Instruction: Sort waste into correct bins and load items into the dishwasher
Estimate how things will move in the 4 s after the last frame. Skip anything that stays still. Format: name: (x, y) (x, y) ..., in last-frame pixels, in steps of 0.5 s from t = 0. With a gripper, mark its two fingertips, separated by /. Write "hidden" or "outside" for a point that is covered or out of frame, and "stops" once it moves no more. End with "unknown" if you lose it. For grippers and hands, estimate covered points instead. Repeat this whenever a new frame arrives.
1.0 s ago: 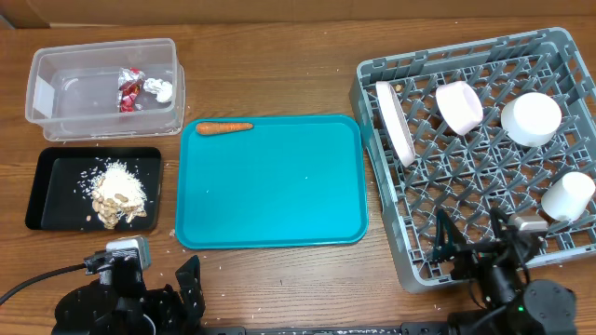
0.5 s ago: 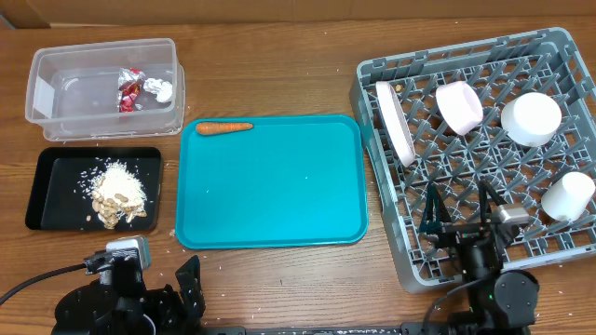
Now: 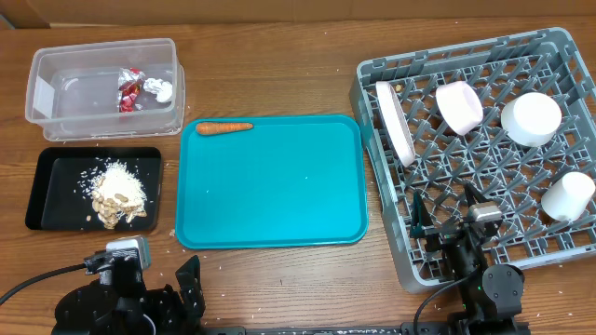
robot's left gripper: (138, 268)/(196, 259) (138, 268)/(196, 259) (138, 268)/(196, 259) (140, 242)/(196, 236) (164, 214)/(213, 211) (170, 194)/(221, 199) stops

